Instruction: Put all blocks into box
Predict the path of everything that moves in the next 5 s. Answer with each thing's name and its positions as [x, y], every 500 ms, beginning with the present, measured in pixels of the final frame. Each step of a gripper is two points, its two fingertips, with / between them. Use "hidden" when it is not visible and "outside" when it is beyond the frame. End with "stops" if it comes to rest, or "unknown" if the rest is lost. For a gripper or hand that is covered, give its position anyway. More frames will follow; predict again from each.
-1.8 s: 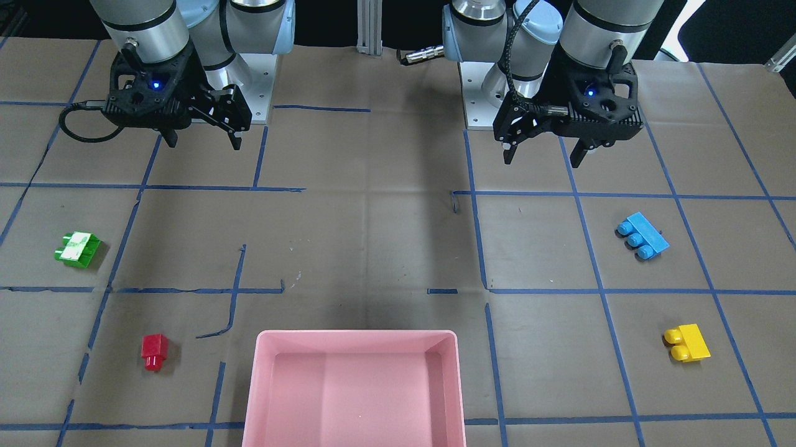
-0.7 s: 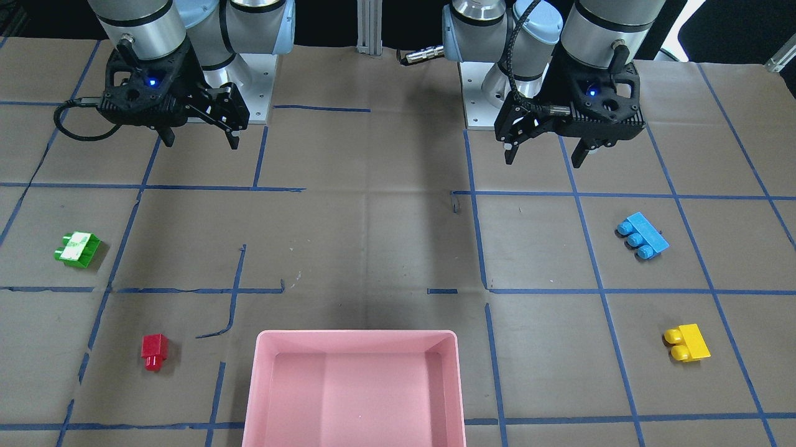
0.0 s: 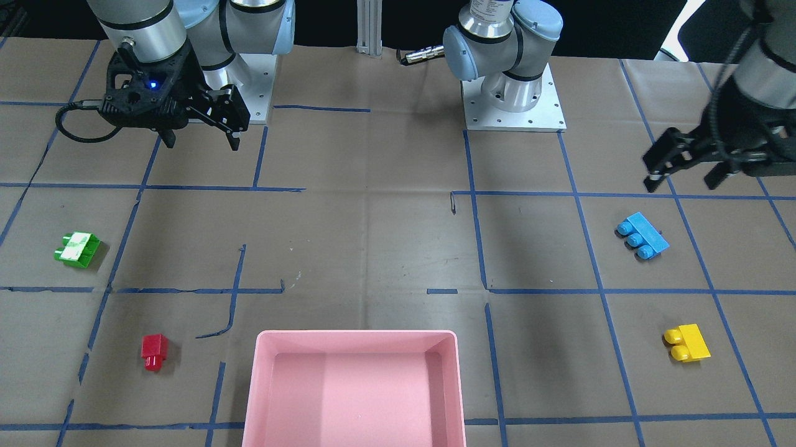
robot's left gripper: [698, 186]/[642, 189] [781, 174]/[741, 188] [763, 175]/[734, 195] [701, 183]/[676, 200] [675, 200]/[652, 215] [673, 228]/[648, 244] [667, 241]/[642, 256] [659, 240]/[635, 255] [652, 239]/[630, 252] [651, 240]/[633, 250] [670, 240]/[651, 250]
robot's right gripper: [234, 148]/[176, 145] [178, 161]/[116, 161] [93, 168]/[28, 172] [31, 203]/outside [9, 242]/outside [44, 246]/outside [77, 241]/[33, 236] [85, 245]/[41, 240] [89, 252]/[46, 247] [99, 251]/[59, 247] [97, 250]/[64, 248]

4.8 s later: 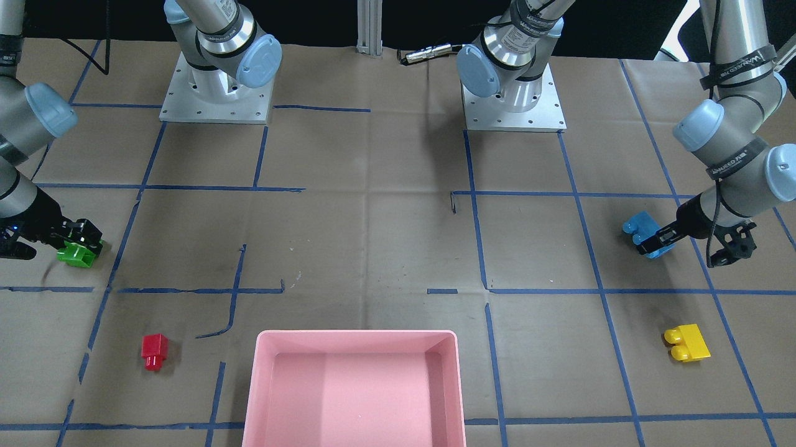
green block: [78, 253] [58, 256] [38, 259] [17, 262] [64, 293] [111, 324] [168, 347] [250, 356] [334, 375] [354, 381] [341, 381]
blue block: [648, 235] [645, 254] [641, 274] [638, 293] [554, 341] [469, 388] [407, 423] [395, 429] [395, 429] [397, 429] [401, 431]
robot's left gripper: [659, 240]/[640, 250] [709, 237]/[686, 247] [733, 244]/[701, 250] [649, 309]/[608, 308] [501, 368]/[459, 369] [436, 394]/[398, 398] [435, 402]/[380, 414] [481, 396]/[418, 407] [633, 393]/[568, 397] [763, 375]/[706, 376] [771, 325]/[723, 325]
robot's right gripper: [99, 250]/[64, 247] [92, 250]/[63, 249] [74, 243]/[44, 242] [38, 261]/outside [65, 293]/[26, 293] [123, 329]/[88, 329] [190, 350]/[156, 349] [271, 357]/[238, 353] [362, 377]/[328, 373] [384, 383]/[346, 378] [370, 369]/[316, 361]

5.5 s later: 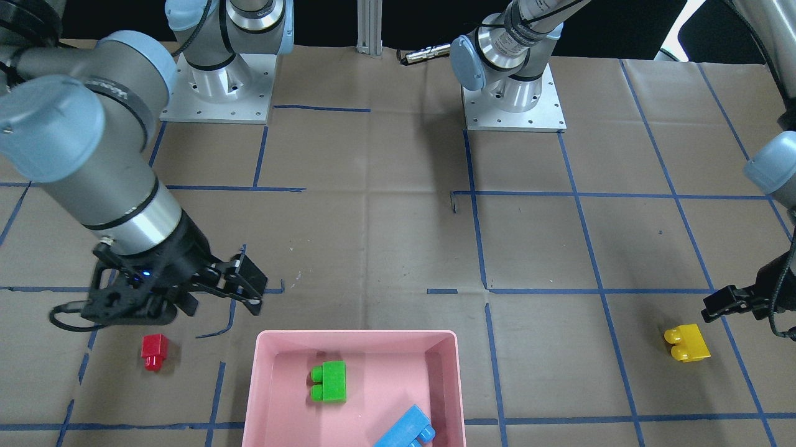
red block: [154, 351] [154, 351] [154, 351] [155, 352] [158, 353] [160, 354] [150, 340] [165, 327] [231, 316] [272, 339] [301, 377]
yellow block: [687, 343] [687, 343] [687, 343] [687, 343] [688, 342] [689, 341] [708, 350] [676, 362] [542, 377] [455, 377] [392, 369]
robot's left gripper: [751, 316]/[705, 318] [723, 330]/[681, 333] [710, 340]/[670, 344] [705, 341]/[667, 344] [697, 346]/[664, 348] [697, 345]/[672, 347] [728, 346]/[700, 348] [698, 371]/[664, 374] [559, 382]/[525, 393] [454, 390]/[422, 409] [432, 396]/[388, 429]
robot's right gripper: [255, 312]/[196, 312] [170, 297]/[109, 297] [176, 323]/[121, 321] [180, 344]/[127, 346] [187, 345]/[139, 348] [175, 345]/[153, 347] [164, 346]/[144, 348] [172, 315]/[152, 316] [252, 302]/[232, 303] [291, 319]/[272, 320] [293, 361]/[269, 363]

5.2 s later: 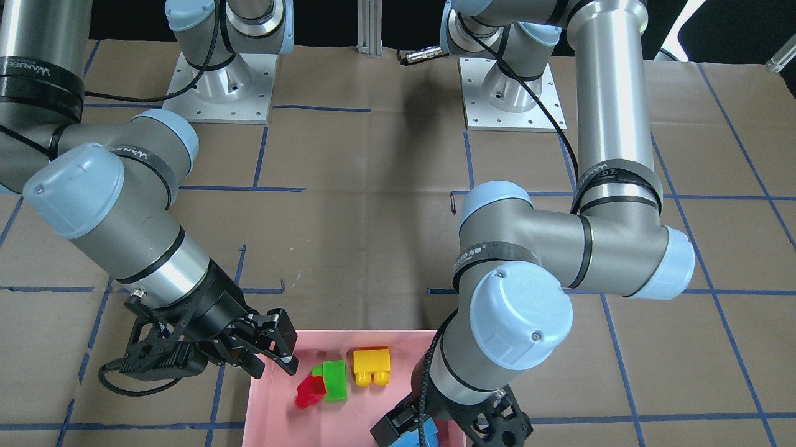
red block: [311, 390] [306, 406] [301, 422] [297, 433] stops
robot's left gripper: [435, 398]/[388, 434] [511, 403]/[463, 435] [623, 377]/[569, 393] [593, 294]/[528, 297] [544, 232]/[477, 225] [571, 192]/[508, 183] [576, 173]/[516, 166] [576, 173]/[516, 166] [577, 175]/[517, 169] [580, 181]/[519, 176] [579, 184]/[517, 178]
robot's right gripper: [293, 367]/[265, 370] [292, 358]/[237, 365] [238, 314]/[179, 321] [191, 216]/[127, 217] [192, 148]/[130, 145] [223, 129]/[161, 126] [248, 136]/[188, 136] [250, 140]/[191, 139] stops

